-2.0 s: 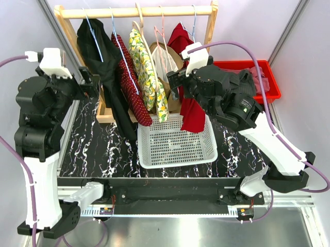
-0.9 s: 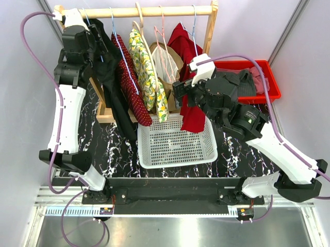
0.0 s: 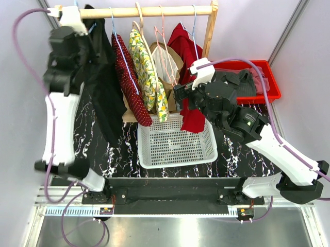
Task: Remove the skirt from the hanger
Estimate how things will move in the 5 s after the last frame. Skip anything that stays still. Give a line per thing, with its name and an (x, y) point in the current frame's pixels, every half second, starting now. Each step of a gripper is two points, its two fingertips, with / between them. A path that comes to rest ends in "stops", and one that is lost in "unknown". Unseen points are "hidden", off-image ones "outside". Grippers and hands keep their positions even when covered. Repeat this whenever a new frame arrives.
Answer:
black pleated skirt: (101, 77) (89, 124) (102, 146) (119, 155) (118, 150) (116, 146) (137, 130) (147, 130) (154, 125) (194, 99) (176, 121)
blue wire hanger: (84, 39) (80, 89) (97, 122) (106, 134) (106, 130) (105, 128) (111, 120) (118, 108) (98, 109) (83, 96) (77, 102)
robot's left gripper: (91, 43)/(91, 43) (87, 90)/(87, 90) (101, 132)/(101, 132) (111, 130)/(111, 130) (112, 128)/(112, 128) (111, 125)/(111, 125) (117, 121)/(117, 121) (127, 105)/(127, 105) (103, 100)/(103, 100) (78, 89)/(78, 89) (75, 100)/(75, 101)
robot's right gripper: (173, 93)/(195, 84) (168, 93)/(189, 83) (166, 105)/(183, 88) (172, 101)/(186, 80) (153, 106)/(165, 90) (150, 104)/(152, 101) (146, 86)/(146, 86) (126, 92)/(126, 92) (153, 78)/(153, 78) (196, 43)/(196, 43) (169, 81)/(169, 81)

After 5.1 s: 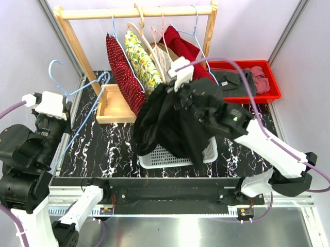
black pleated skirt: (174, 123) (168, 144) (168, 145) (168, 145) (168, 145) (168, 145) (169, 144) stops
blue wire hanger: (76, 103) (81, 76) (89, 52) (85, 43) (87, 42) (91, 49) stops
red polka-dot skirt: (126, 80) (129, 81) (129, 80) (129, 79) (129, 79) (129, 79) (129, 79) (129, 79) (129, 79) (122, 77) (118, 69)
blue wire hanger: (126, 54) (124, 53) (124, 51) (124, 51) (123, 51) (123, 51) (123, 51) (123, 51) (123, 51) (119, 51) (107, 44)
wooden hanger: (148, 49) (146, 50) (146, 48) (146, 48) (146, 48) (146, 48) (146, 48) (146, 48) (145, 48) (140, 48) (139, 48)
robot's left gripper: (72, 100)/(72, 100) (84, 66)/(84, 67) (86, 47)/(86, 47) (82, 38)/(82, 38) (85, 39)/(85, 39) (74, 47)/(98, 52) (81, 34)/(109, 40) (115, 47)/(138, 54) (115, 51)/(127, 54) (117, 50)/(117, 50) (106, 36)/(106, 36)
robot's right gripper: (168, 88)/(168, 88) (178, 126)/(178, 126) (178, 130)/(179, 129) (178, 130)/(179, 130) (178, 130)/(179, 130) (174, 132)/(182, 128) (175, 131)/(187, 126) (190, 130)/(208, 127) (196, 122)/(215, 121) (194, 121)/(213, 119) (192, 120)/(210, 118)

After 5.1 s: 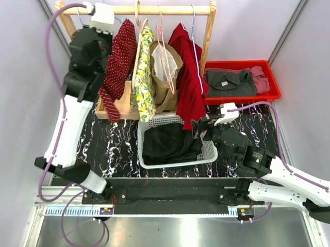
red polka-dot skirt: (118, 68) (98, 88) (107, 112) (113, 114) (128, 115) (147, 111) (168, 109) (199, 127) (230, 144) (212, 136) (215, 147)
blue wire hanger: (106, 44) (73, 54) (87, 69) (94, 74) (102, 79) (109, 83) (113, 84) (106, 78) (99, 71) (98, 57) (101, 45)
wooden hanger: (139, 48) (144, 48) stops
robot's left gripper: (102, 32)/(102, 32) (65, 50)/(65, 50) (76, 75)/(76, 75) (82, 77)/(82, 77) (92, 85)/(92, 85) (97, 90)/(97, 90) (92, 85)/(92, 85) (80, 90)/(80, 90) (73, 76)/(73, 76) (73, 59)/(74, 59) (85, 41)/(86, 41)
robot's right gripper: (192, 120)/(210, 118) (169, 123)/(186, 115) (145, 125)/(154, 114) (134, 123)/(143, 113) (138, 114)/(145, 105) (138, 100)/(138, 100) (188, 105)/(188, 105) (282, 125)/(282, 125) (243, 118)/(243, 118) (232, 115)/(232, 115) (210, 117)/(210, 117)

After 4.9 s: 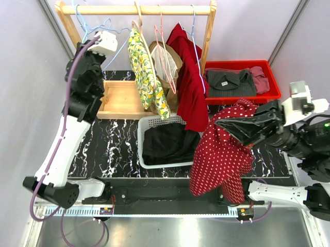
red polka-dot skirt: (224, 152) (194, 134) (178, 137) (172, 141) (172, 145) (174, 149) stops
lemon-print skirt: (147, 75) (147, 75) (147, 75) (147, 75) (147, 75) (148, 75) (149, 75) (149, 76) (143, 70) (137, 66) (127, 68)
wooden hanger: (144, 48) (144, 48) (144, 48) (144, 48) (143, 48) (144, 48) (144, 48) (144, 48) (140, 45) (131, 39) (119, 39)
robot's left gripper: (81, 44)/(81, 44) (88, 35)/(88, 35) (90, 35)/(90, 35) (93, 49)/(93, 49) (80, 47)/(101, 58) (82, 39)/(110, 50) (131, 42)/(153, 53) (133, 42)/(156, 52) (130, 49)/(146, 55) (129, 54)/(129, 54) (121, 52)/(121, 52)
robot's right gripper: (213, 116)/(213, 116) (202, 113)/(202, 113) (173, 104)/(173, 104) (174, 116)/(174, 116) (180, 143)/(180, 143) (173, 161)/(186, 156) (175, 143)/(193, 135) (176, 145)/(194, 136) stops

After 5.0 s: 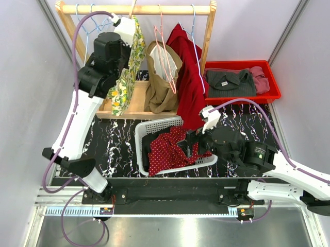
lemon-print skirt: (127, 68) (124, 80) (127, 102) (132, 109) (132, 112) (132, 114) (130, 113) (188, 133) (264, 163) (206, 141) (187, 139)
wooden hanger: (120, 39) (110, 54) (116, 79) (123, 88) (124, 90) (124, 92) (123, 92) (116, 80) (106, 69) (110, 55) (110, 48)
robot's left gripper: (121, 52)/(121, 52) (97, 77)/(98, 77) (92, 104)/(92, 105) (94, 112)/(94, 113) (96, 113)/(96, 114) (95, 115)/(96, 115) (96, 115)/(97, 116) (106, 100)/(106, 101) (95, 92)/(96, 93) (103, 65)/(103, 65) (104, 57)/(105, 57)
robot's right gripper: (178, 143)/(195, 134) (172, 135)/(188, 122) (163, 114)/(180, 96) (164, 98)/(177, 88) (169, 101)/(188, 88) (178, 95)/(198, 84) (172, 97)/(173, 97) (183, 81)/(183, 80) (267, 92)/(267, 89) (212, 86)/(212, 85) (198, 91)/(199, 90)

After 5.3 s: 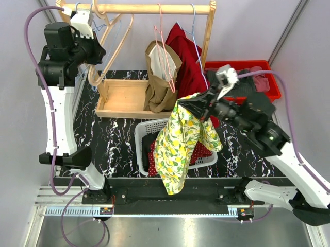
lemon-print skirt: (183, 140) (178, 143) (178, 152) (178, 159) (175, 160) (171, 158) (172, 155) (172, 153) (173, 151) (171, 151) (170, 152)
wooden hanger: (109, 45) (116, 46) stops
robot's left gripper: (104, 51)/(105, 51) (110, 55)/(111, 55) (97, 59)/(119, 63) (83, 56)/(109, 61) (76, 57)/(104, 66) (80, 59)/(107, 68) (81, 60)/(107, 70) (80, 60)/(107, 70) (80, 60)/(107, 70) (81, 62)/(108, 72) (79, 64)/(106, 74)
robot's right gripper: (180, 100)/(180, 100) (176, 106)/(176, 105) (171, 114)/(171, 113) (166, 145)/(168, 143) (155, 163)/(161, 159) (149, 150)/(162, 140) (162, 156)/(173, 142) (161, 182)/(168, 166) (161, 175)/(167, 164) (155, 159)/(159, 152) (155, 157)/(163, 143)

